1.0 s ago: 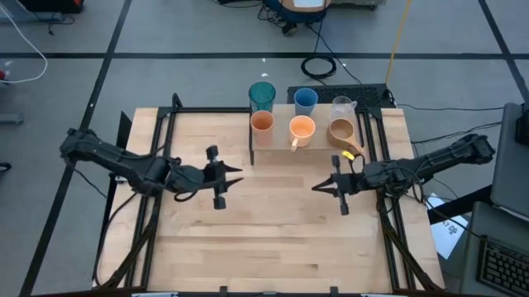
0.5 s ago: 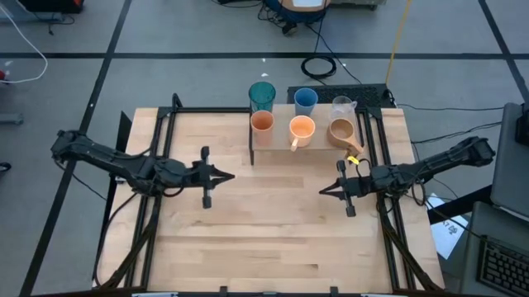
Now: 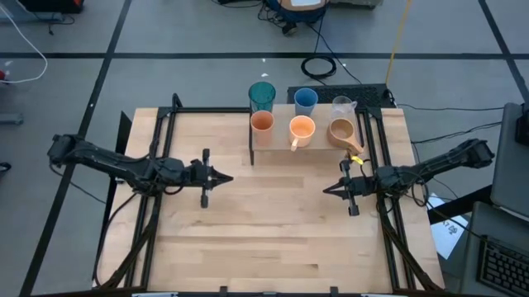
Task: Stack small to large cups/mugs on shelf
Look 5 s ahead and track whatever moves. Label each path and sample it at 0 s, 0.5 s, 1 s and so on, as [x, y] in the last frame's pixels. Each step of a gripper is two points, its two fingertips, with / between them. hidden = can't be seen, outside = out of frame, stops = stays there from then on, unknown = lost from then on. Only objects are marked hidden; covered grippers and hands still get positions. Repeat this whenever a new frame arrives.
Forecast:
robot's left gripper: [233, 179]/[233, 179] [231, 180]/[231, 181] [223, 182]/[223, 183] [220, 183]/[220, 183] [215, 180]/[215, 180] [212, 179]/[212, 179] stops
robot's right gripper: [323, 192]/[323, 192] [325, 191]/[325, 191] [325, 191]/[325, 191] [326, 191]/[326, 191] [326, 191]/[326, 191] [326, 191]/[326, 191] [327, 190]/[327, 190] [333, 187]/[333, 187] [336, 186]/[336, 186] [334, 183]/[334, 183] [332, 183]/[332, 183]

